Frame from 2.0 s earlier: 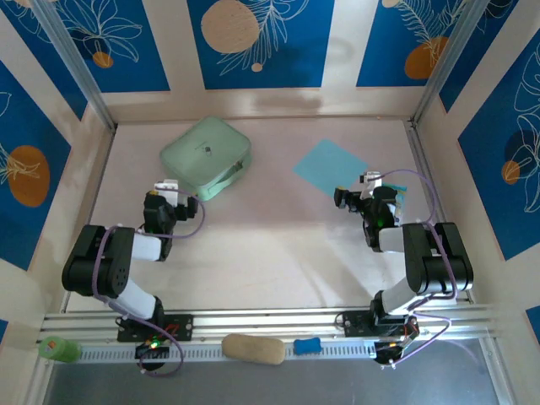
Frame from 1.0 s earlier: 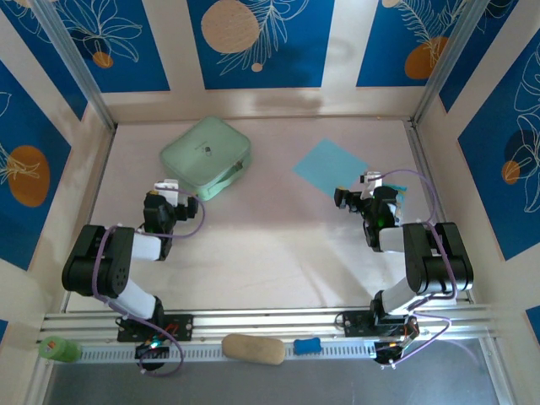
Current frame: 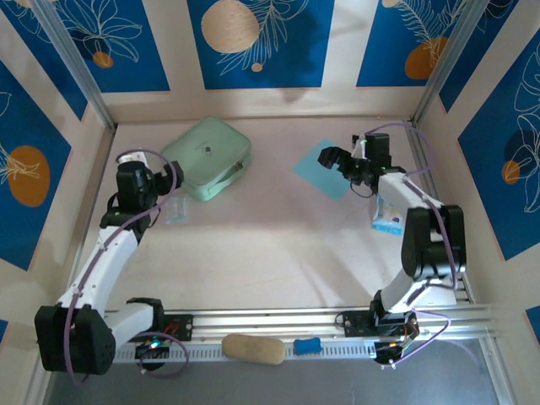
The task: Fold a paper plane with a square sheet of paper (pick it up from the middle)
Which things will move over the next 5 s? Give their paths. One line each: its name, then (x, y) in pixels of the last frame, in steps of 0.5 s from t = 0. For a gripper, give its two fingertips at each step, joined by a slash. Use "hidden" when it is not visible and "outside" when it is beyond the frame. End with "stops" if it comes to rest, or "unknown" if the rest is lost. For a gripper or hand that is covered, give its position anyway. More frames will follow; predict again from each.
light blue square paper: (331, 169) (331, 169) (327, 174) (286, 224) (278, 236) (267, 239) (262, 240) stops
robot's left gripper: (144, 178)/(172, 167) (180, 198)/(201, 186) (181, 206)/(203, 194) (185, 211)/(206, 199) (204, 216)/(225, 208) (197, 202)/(224, 200) (213, 215)/(234, 212) (242, 236)/(263, 239) (252, 244)/(275, 246) (251, 238)/(276, 240) (250, 237)/(275, 239)
robot's right gripper: (321, 159)/(341, 169) (308, 163)/(327, 178) (305, 173)/(324, 187) (269, 231)/(290, 237) (271, 230)/(292, 237) (262, 235)/(282, 242) (266, 227)/(290, 228) (303, 227)/(326, 236) (309, 237)/(331, 247) (313, 243)/(333, 252) (311, 243)/(331, 253)

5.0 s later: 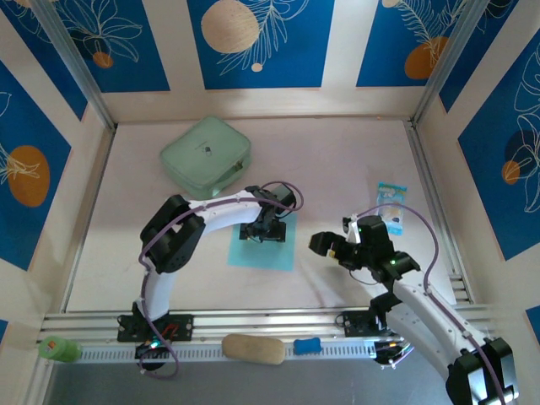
light blue square paper: (262, 240) (262, 240) (263, 239) (271, 237) (290, 231) (300, 230) (292, 238) (290, 239) (286, 240) stops
robot's left gripper: (250, 237)/(275, 239) (250, 238)/(274, 239) (254, 237)/(270, 238) (262, 235)/(270, 234) (286, 229)/(292, 227) (294, 228)/(299, 225) (281, 241)/(287, 237) (278, 241)/(287, 236) (263, 240)/(279, 237) (260, 241)/(275, 239) (260, 241)/(274, 237)
robot's right gripper: (311, 243)/(331, 253) (310, 244)/(330, 253) (310, 238)/(330, 248) (315, 231)/(333, 240) (323, 229)/(338, 241) (320, 229)/(333, 241) (318, 232)/(328, 243) (317, 234)/(328, 245) (315, 236)/(326, 248) (311, 240)/(323, 252) (305, 246)/(311, 251)

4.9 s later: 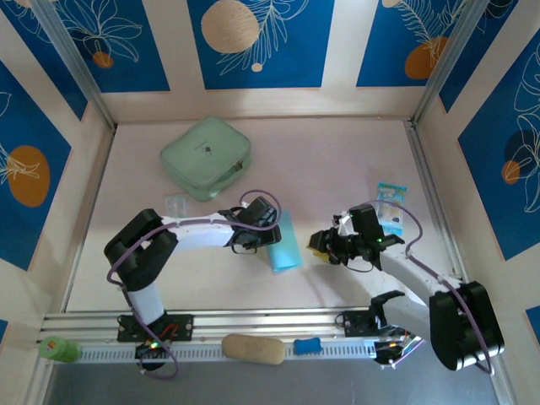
robot's right gripper: (308, 246)/(315, 252) (293, 241)/(296, 242) (291, 250)/(291, 250) (291, 254)/(291, 254) (292, 247)/(294, 249) (320, 229)/(324, 233) (322, 237)/(327, 241) (321, 239)/(326, 243) (321, 240)/(326, 244) (319, 242)/(324, 246) (314, 244)/(316, 246)

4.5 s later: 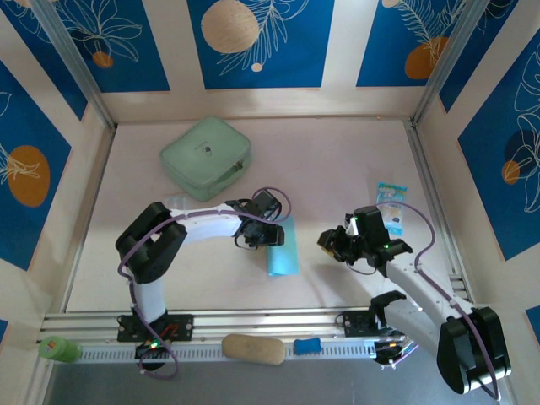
robot's left gripper: (264, 242)/(278, 242) (264, 242)/(278, 242) (264, 243)/(278, 242) (264, 242)/(278, 242) (261, 240)/(277, 239) (275, 219)/(275, 219) (280, 231)/(280, 231) (273, 239)/(273, 239) (272, 228)/(272, 228) (270, 229)/(270, 229) (267, 222)/(267, 222)
robot's right gripper: (319, 242)/(324, 246) (313, 245)/(316, 246) (296, 243)/(296, 243) (289, 246)/(289, 246) stops

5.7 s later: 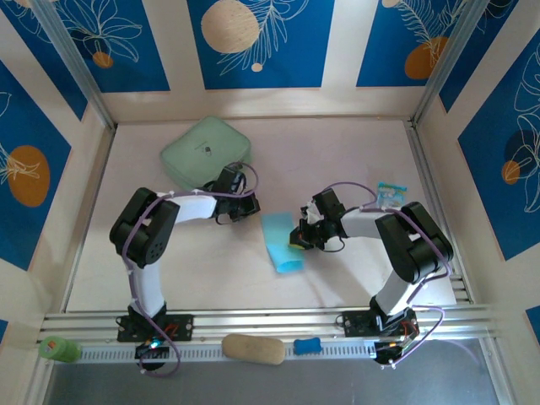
robot's left gripper: (257, 210)/(257, 210) (274, 214)/(274, 214) (279, 242)/(279, 242) (271, 250)/(271, 250) (279, 251)/(279, 251) (272, 258)/(272, 258) (280, 259)/(280, 259) (272, 265)/(272, 265) (278, 266)/(278, 266) (274, 273)/(274, 273) (268, 278)/(268, 278)

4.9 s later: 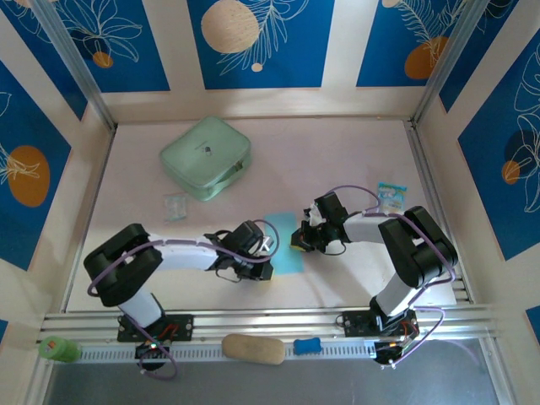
robot's left gripper: (271, 277)/(271, 277) (272, 248)/(272, 248) (273, 251)/(273, 251) (274, 236)/(274, 236) (274, 239)/(274, 239) (278, 229)/(278, 229) (273, 225)/(273, 225) stops
robot's right gripper: (292, 245)/(292, 245) (291, 245)/(291, 245) (291, 245)/(291, 245) (291, 245)/(291, 245) (294, 245)/(296, 246) (302, 251)/(310, 256) (302, 259)/(312, 265) (298, 264)/(308, 271) (296, 265)/(306, 272) (292, 259)/(301, 266) (293, 257)/(302, 263)

